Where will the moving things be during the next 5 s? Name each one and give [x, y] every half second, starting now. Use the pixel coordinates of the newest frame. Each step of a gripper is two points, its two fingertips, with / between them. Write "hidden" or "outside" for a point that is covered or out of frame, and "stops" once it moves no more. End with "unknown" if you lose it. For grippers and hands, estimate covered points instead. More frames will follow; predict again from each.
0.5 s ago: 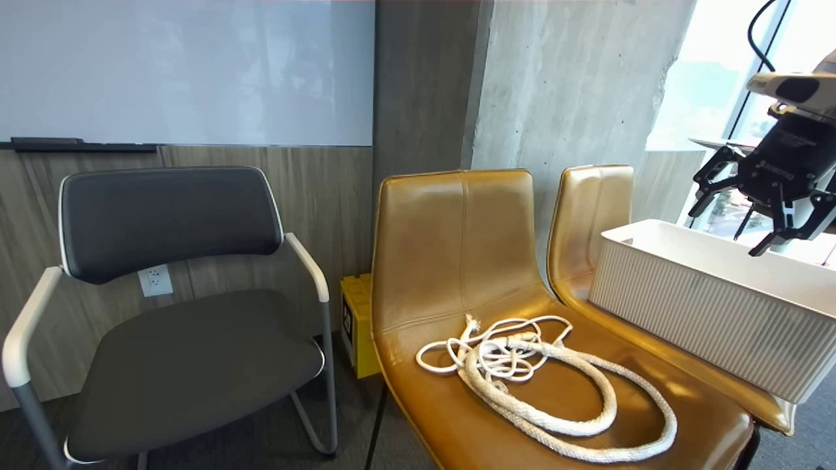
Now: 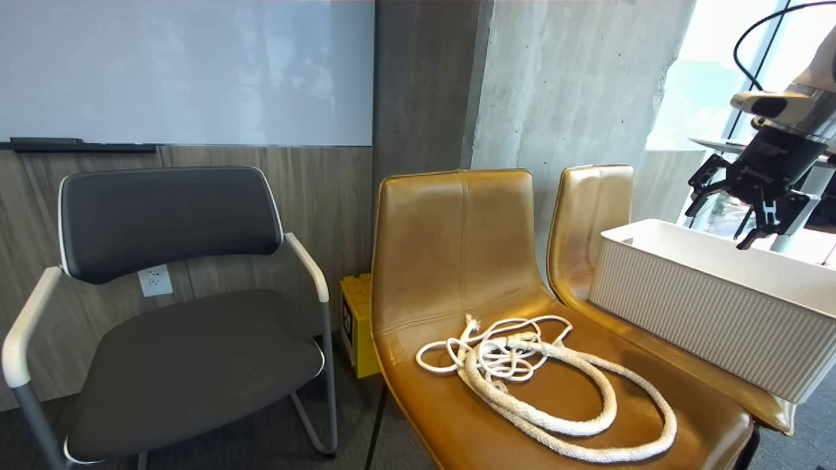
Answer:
gripper: [691, 218]/[740, 248] [664, 233]/[707, 258] [655, 244]/[697, 264] [661, 272]/[704, 290] [659, 295]/[703, 313] [651, 301]/[695, 318] [654, 301]/[679, 311] [661, 303]/[666, 305] [654, 283]/[659, 285] [653, 238]/[658, 240] [647, 214]/[652, 217]

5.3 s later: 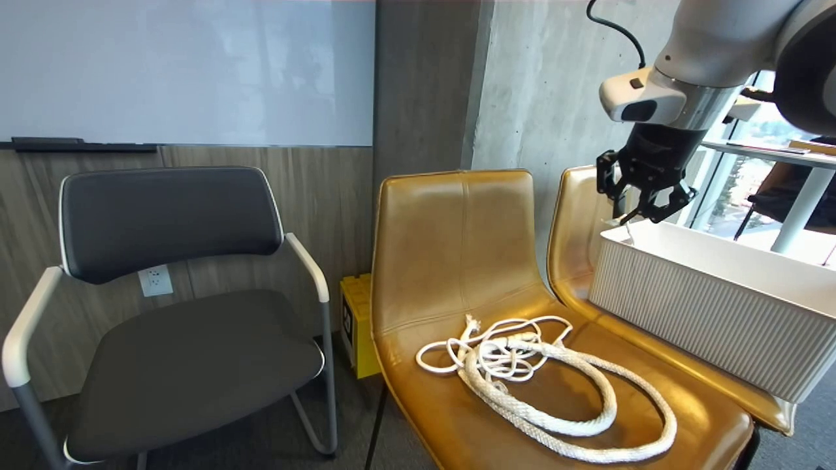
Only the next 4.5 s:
thin white rope: [628, 240] [524, 316] [472, 367] [484, 374] [521, 375] [555, 391] stops
gripper: [616, 218]/[623, 222] [530, 268]/[538, 274] [445, 347]/[452, 354] [471, 347]/[476, 354] [541, 343]/[546, 349] [560, 329]/[579, 348] [575, 324]/[620, 369] [641, 291]/[696, 332] [656, 256]/[712, 295] [655, 256]/[712, 295]

